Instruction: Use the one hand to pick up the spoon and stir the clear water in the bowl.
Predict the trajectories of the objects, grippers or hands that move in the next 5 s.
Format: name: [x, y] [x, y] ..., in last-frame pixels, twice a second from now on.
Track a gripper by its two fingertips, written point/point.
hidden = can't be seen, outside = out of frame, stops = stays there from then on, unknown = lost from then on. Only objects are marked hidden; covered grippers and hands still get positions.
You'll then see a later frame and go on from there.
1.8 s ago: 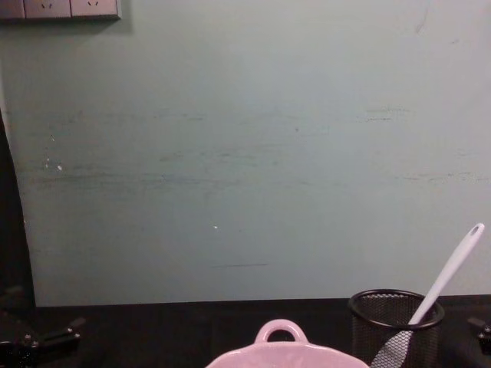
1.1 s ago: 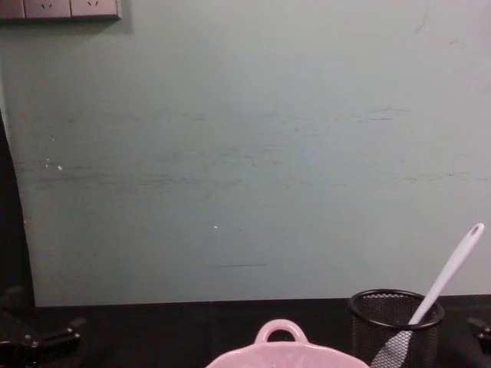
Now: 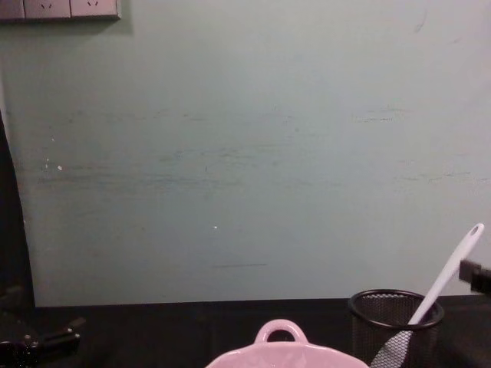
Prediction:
white silicone spatula spoon: [427, 304] [427, 304] [427, 304] [427, 304] [426, 303] [424, 303] [421, 298] [419, 281] [428, 226] [386, 174] [319, 215]
robot's right gripper: [466, 272]/outside [454, 247]/outside [434, 242]/[486, 271] [423, 238]/[476, 270] [422, 241]/[470, 269] [434, 248]/[458, 262] [445, 253]/[453, 258] [435, 223]/[442, 225] [435, 162]/[442, 161] [400, 82]/[407, 81] [311, 136]/[317, 134]

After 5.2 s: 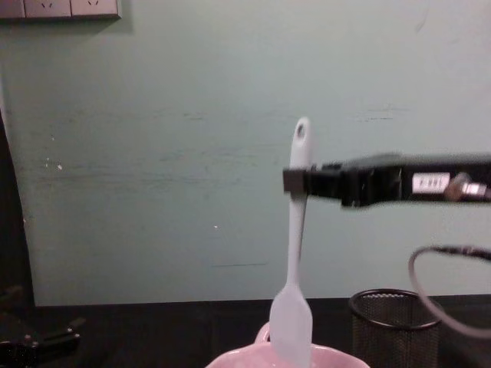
white silicone spatula spoon: [294, 251] [300, 320] [275, 357] [248, 338] [292, 315] [291, 345] [270, 362] [250, 338] [279, 319] [315, 324] [279, 344]
robot's right gripper: [290, 180]/[296, 177] [298, 250]/[303, 245] [268, 283]/[274, 278] [242, 268]/[249, 264] [286, 251]/[293, 248] [305, 267]/[311, 263] [257, 294]/[264, 290] [230, 271]/[237, 268] [285, 250]/[292, 247] [315, 261]/[322, 257] [284, 293]/[291, 288]

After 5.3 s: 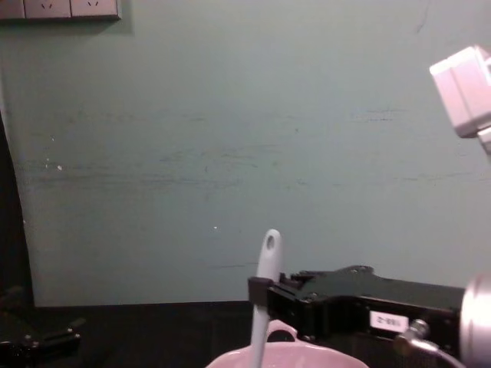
white silicone spatula spoon: [257, 356] [271, 328] [305, 326] [295, 347] [262, 339] [287, 320] [296, 320] [276, 329] [262, 330] [315, 321] [317, 345]
robot's right gripper: [254, 286]/[261, 282] [256, 260]/[264, 256] [303, 255]/[310, 251] [289, 286]/[297, 283] [244, 271]/[252, 268] [283, 249]/[290, 246] [317, 262]/[325, 259] [270, 294]/[278, 290] [248, 266]/[255, 263] [304, 253]/[311, 251] [315, 273]/[323, 270]

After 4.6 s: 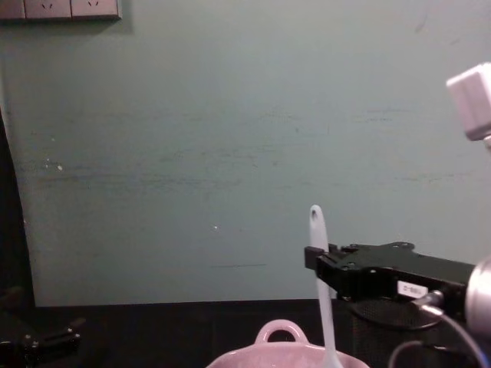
white silicone spatula spoon: [326, 320] [315, 352] [259, 358] [282, 342] [306, 327] [354, 267] [402, 207] [423, 229] [423, 270] [419, 296] [419, 298]
robot's right gripper: [311, 255]/[319, 252] [309, 279]/[317, 276] [250, 289]/[258, 285] [253, 267]/[261, 264] [302, 261]/[310, 259] [333, 194]/[341, 194] [410, 131]/[418, 133] [456, 163]/[463, 166] [444, 212]/[450, 216] [439, 245]/[446, 248] [438, 248]/[445, 252]

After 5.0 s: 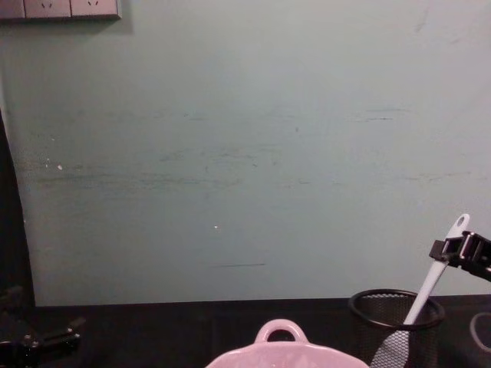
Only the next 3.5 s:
robot's right gripper: [438, 248]/[445, 252] [426, 242]/[451, 255] [419, 241]/[467, 265] [467, 260]/outside outside stops

